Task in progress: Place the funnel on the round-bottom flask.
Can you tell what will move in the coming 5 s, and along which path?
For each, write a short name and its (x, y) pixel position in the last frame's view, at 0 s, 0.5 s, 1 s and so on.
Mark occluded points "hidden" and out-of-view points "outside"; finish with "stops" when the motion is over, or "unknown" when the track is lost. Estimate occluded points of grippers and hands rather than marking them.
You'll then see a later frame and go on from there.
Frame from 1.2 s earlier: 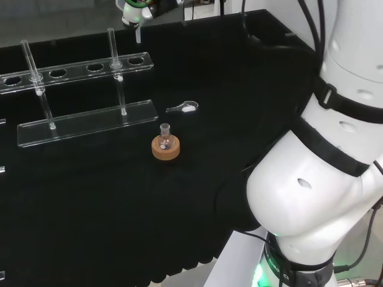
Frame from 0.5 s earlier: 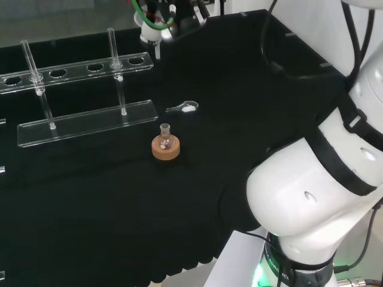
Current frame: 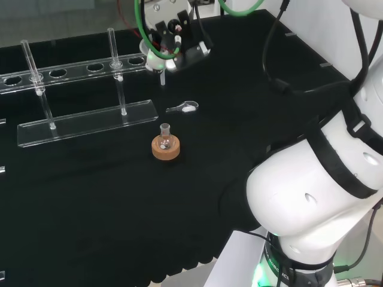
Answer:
translucent plastic funnel: (157, 57) (157, 73) (157, 89) (160, 97) (161, 101) (162, 104) (161, 105) (162, 106) (162, 108) (162, 111) (162, 114)
robot's hand: (159, 51) (158, 70) (158, 86) (161, 95) (162, 100) (163, 102) (162, 103) (162, 105) (163, 108) (162, 113) (162, 114)

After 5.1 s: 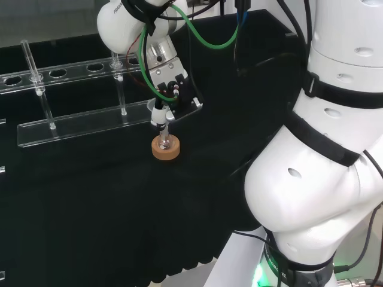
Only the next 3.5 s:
robot's hand: (162, 114) (162, 115) (161, 115) (166, 115) (163, 113) (159, 115) (149, 112) (142, 97)

